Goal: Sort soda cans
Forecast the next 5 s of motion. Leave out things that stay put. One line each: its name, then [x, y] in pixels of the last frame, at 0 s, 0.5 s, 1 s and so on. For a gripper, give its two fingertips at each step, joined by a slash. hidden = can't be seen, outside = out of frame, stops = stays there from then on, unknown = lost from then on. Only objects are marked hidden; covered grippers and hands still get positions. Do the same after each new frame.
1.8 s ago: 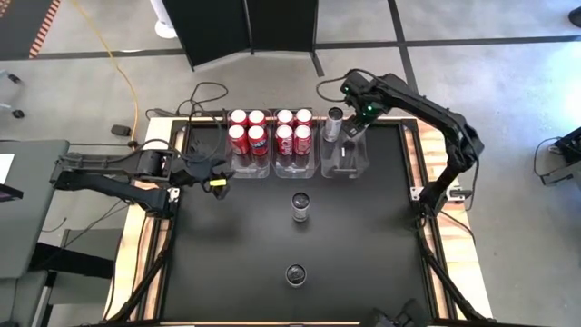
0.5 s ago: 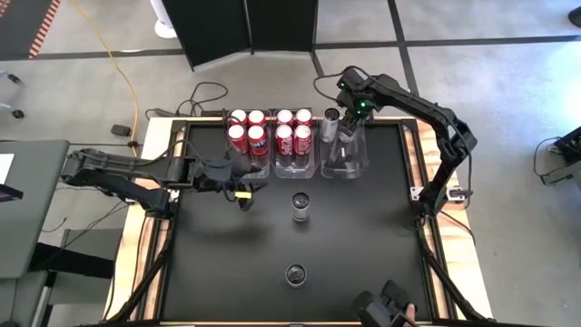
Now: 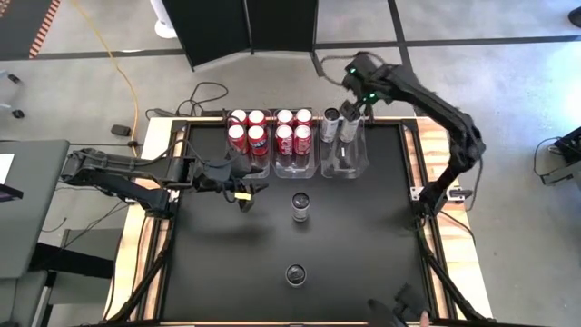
silver soda can: [300, 206] [300, 206] [300, 206] [300, 206] [300, 203] [315, 173] [334, 139] stops
robot's left gripper: [264, 170]/[269, 184] [271, 178]/[274, 199] [287, 202]/[287, 222] [290, 203]/[290, 223] [291, 197]/[291, 217] [282, 180]/[287, 198] [270, 159]/[278, 176] [258, 169]/[268, 184] [258, 169]/[268, 184] [256, 175]/[266, 189] [256, 192]/[263, 209]
robot's right gripper: [345, 109]/[360, 93] [323, 162]/[330, 141] [304, 209]/[306, 186] [298, 218]/[299, 195] [296, 209]/[298, 194] [309, 179]/[313, 166] [332, 136]/[341, 126] [324, 142]/[332, 133] [324, 136]/[332, 127] [321, 138]/[333, 125] [325, 140]/[336, 127]

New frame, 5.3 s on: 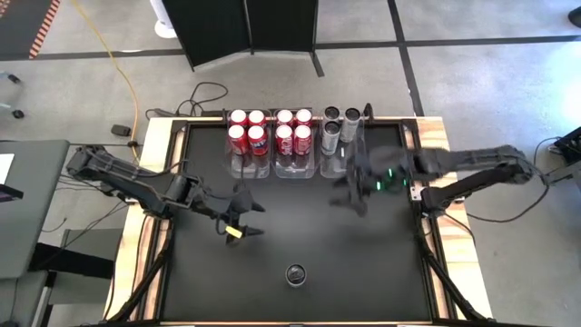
silver soda can: [295, 275] [295, 275] [295, 275] [295, 275] [297, 265] [317, 211] [345, 152] [347, 146] [348, 142] stops
robot's left gripper: [265, 211]/[263, 232] [285, 244]/[280, 265] [289, 255]/[284, 275] [290, 253]/[286, 273] [290, 241]/[287, 261] [271, 193]/[274, 213] [267, 163]/[273, 183] [263, 150]/[272, 168] [261, 142]/[271, 158] [257, 143]/[267, 158] [224, 123]/[236, 137]
robot's right gripper: [329, 200]/[331, 183] [320, 268]/[322, 245] [303, 289]/[301, 264] [293, 290]/[291, 266] [290, 280]/[290, 264] [308, 217]/[314, 202] [344, 148]/[354, 138] [344, 142]/[354, 135] [339, 140]/[348, 132] [339, 137]/[352, 129] [344, 116]/[357, 108]

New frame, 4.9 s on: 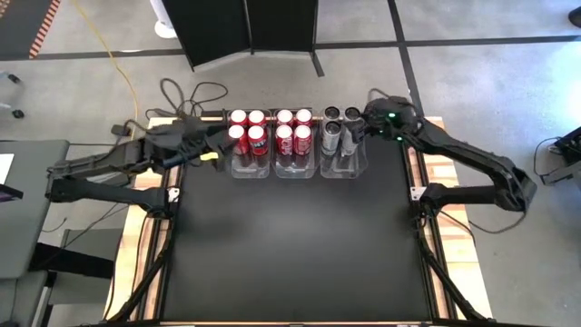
robot's left gripper: [230, 126]/[241, 140] [228, 123]/[234, 129] [229, 152]/[229, 152] [240, 163]/[240, 163] [236, 172]/[236, 172] [237, 176]/[237, 176] [234, 189]/[234, 189] [226, 195]/[226, 195] [229, 192]/[229, 192] [227, 201]/[227, 201] [229, 197]/[229, 197]
robot's right gripper: [342, 123]/[356, 115] [355, 118]/[360, 111] [360, 149]/[360, 149] [362, 172]/[362, 172] [367, 179]/[367, 179] [356, 177]/[356, 177] [355, 173]/[355, 173] [370, 177]/[370, 177] [369, 185]/[369, 185] [367, 183]/[367, 183] [365, 188]/[365, 188]

